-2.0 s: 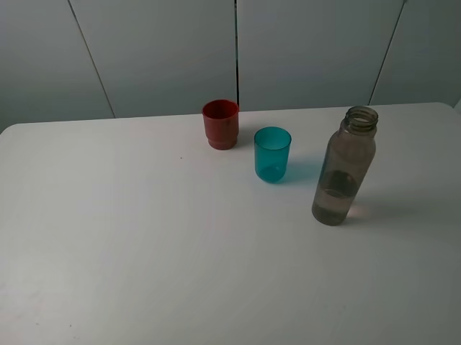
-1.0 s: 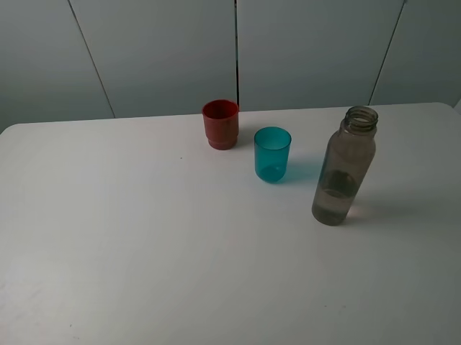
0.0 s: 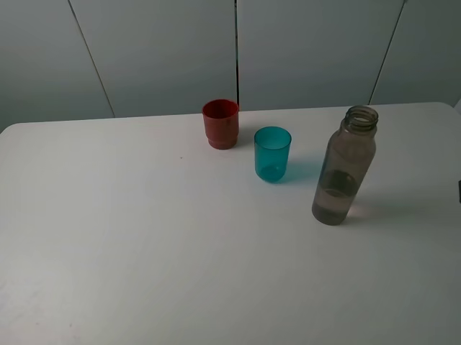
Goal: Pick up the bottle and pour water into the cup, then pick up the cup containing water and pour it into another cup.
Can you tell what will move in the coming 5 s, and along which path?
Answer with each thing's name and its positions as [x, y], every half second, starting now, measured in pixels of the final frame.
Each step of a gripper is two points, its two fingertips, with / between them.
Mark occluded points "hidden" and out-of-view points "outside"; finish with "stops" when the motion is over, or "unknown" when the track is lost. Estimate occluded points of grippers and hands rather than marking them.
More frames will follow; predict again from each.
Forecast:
black robot gripper: [460, 199]/[459, 184] [426, 184]/[427, 168] [393, 185]/[395, 172] [366, 206]/[367, 195] [361, 213]/[362, 203] [362, 216]/[365, 208] [353, 213]/[365, 207] [340, 213]/[360, 199] [324, 213]/[347, 189] [317, 200]/[340, 178] [312, 185]/[336, 170]

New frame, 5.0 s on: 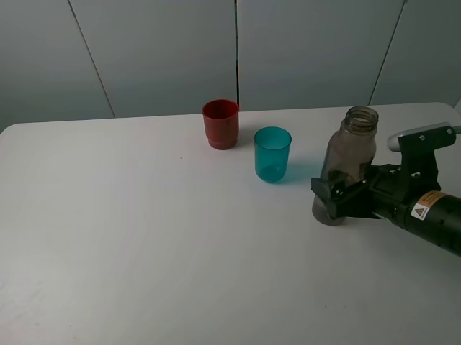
smoky transparent bottle: [345, 168] [345, 168] [345, 167] [344, 166] [344, 165] [344, 161] [338, 148] [326, 126] [323, 120] [321, 112] [323, 109]
black robot gripper: [311, 184]/[336, 170] [306, 182]/[331, 165] [305, 172]/[330, 156] [304, 163]/[330, 148] [307, 164]/[330, 149] [313, 161]/[330, 151] [308, 150]/[325, 140] [298, 134]/[313, 121] [298, 133]/[308, 114] [299, 128]/[308, 107] [303, 127]/[310, 105]

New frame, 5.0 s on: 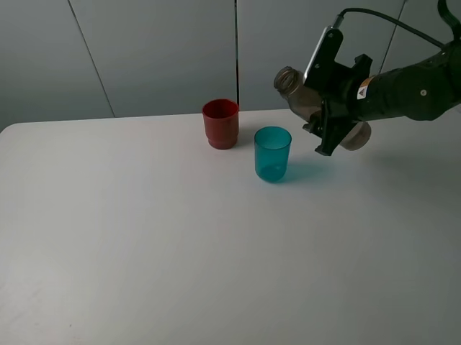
smoky transparent bottle: [323, 109] [323, 109] [319, 108] [316, 103] [312, 102] [310, 99] [309, 94] [310, 93] [311, 92] [311, 91] [312, 88]
black robot gripper: [303, 127]/[310, 105] [304, 128]/[311, 105] [302, 126]/[308, 104] [301, 123]/[305, 100] [299, 122]/[302, 99] [299, 121]/[300, 98] [299, 118]/[299, 95] [303, 118]/[300, 93] [305, 117]/[300, 93] [308, 117]/[301, 93] [310, 114]/[302, 89]

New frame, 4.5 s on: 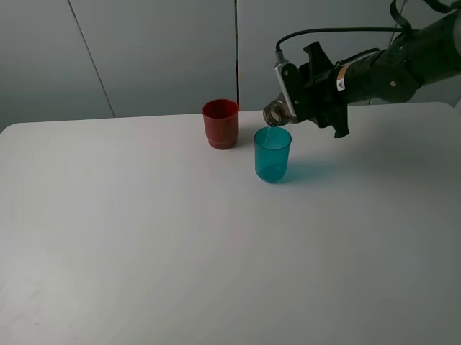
smoky transparent bottle: [311, 91] [312, 88] [313, 84] [314, 81] [316, 80] [317, 78] [317, 76] [317, 75] stops
black robot gripper: [308, 117]/[301, 93] [310, 114]/[302, 89] [312, 111]/[303, 86] [314, 107]/[304, 83] [317, 107]/[306, 82] [320, 106]/[307, 80] [322, 104]/[307, 79] [323, 103]/[307, 78] [324, 102]/[307, 77] stops

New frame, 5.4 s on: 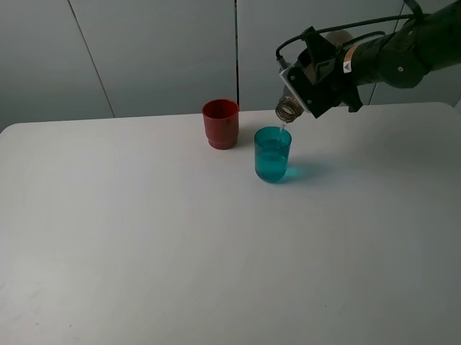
smoky transparent bottle: [316, 72] [316, 71] [316, 71] [316, 71] [316, 75] [317, 78] [331, 74] [358, 70] [356, 69] [369, 74] [364, 87]
black robot gripper: [326, 100]/[307, 75] [326, 99]/[307, 74] [326, 99]/[307, 74] [326, 99]/[307, 74] [317, 99]/[307, 75] [308, 99]/[307, 76] [310, 90]/[319, 69] [332, 79]/[346, 65] [329, 75]/[344, 66] [343, 79]/[356, 71] [339, 91]/[352, 82]

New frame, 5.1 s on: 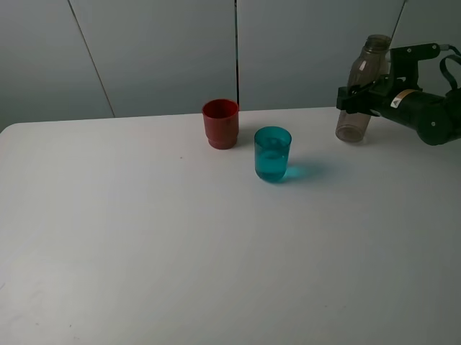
smoky transparent bottle: [364, 89] [362, 92] [358, 96] stops
black robot gripper: [339, 93]/[352, 84] [336, 95]/[349, 87] [331, 95]/[350, 85] [335, 93]/[354, 83] [325, 126]/[348, 114] [314, 156]/[340, 141] [301, 166]/[326, 148] [288, 176]/[311, 154] [276, 183]/[298, 159] [269, 178]/[290, 154] [262, 173]/[282, 149]

